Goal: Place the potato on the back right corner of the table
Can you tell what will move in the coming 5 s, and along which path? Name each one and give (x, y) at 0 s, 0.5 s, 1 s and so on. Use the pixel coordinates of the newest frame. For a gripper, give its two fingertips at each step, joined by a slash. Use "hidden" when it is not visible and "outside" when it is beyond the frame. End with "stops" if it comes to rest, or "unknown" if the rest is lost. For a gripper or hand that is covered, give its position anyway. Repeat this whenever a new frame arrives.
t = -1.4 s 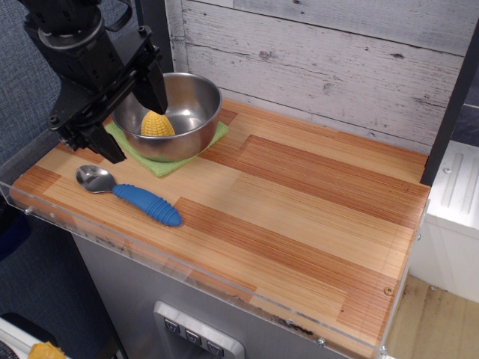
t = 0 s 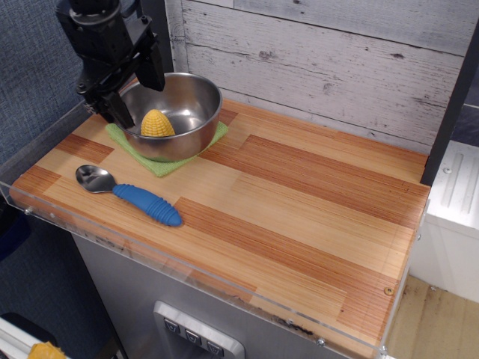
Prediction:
yellow toy corn: (158, 128) (158, 128) (158, 128) (158, 129) (161, 126) (168, 86) (245, 70) (325, 104) (356, 138) (366, 149) (376, 161)
black robot gripper: (128, 126)/(158, 89) (145, 135)/(173, 99) (152, 142)/(178, 110) (151, 143)/(173, 119) (155, 138)/(175, 119) (162, 100)/(183, 76) (239, 86)/(264, 59) (318, 120)/(348, 97) (349, 151)/(379, 134) (350, 163)/(388, 143) (352, 174)/(398, 152)

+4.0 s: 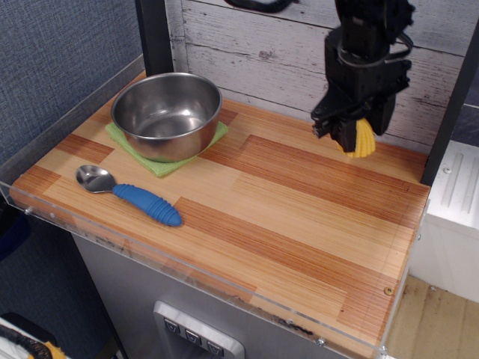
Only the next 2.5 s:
yellow toy corn: (356, 138) (366, 149) (376, 161) (378, 165) stops
black robot gripper: (349, 151)/(379, 134) (350, 163)/(388, 143) (352, 174)/(398, 152) (351, 167)/(400, 143) (350, 125)/(404, 96) (318, 98)/(373, 62)

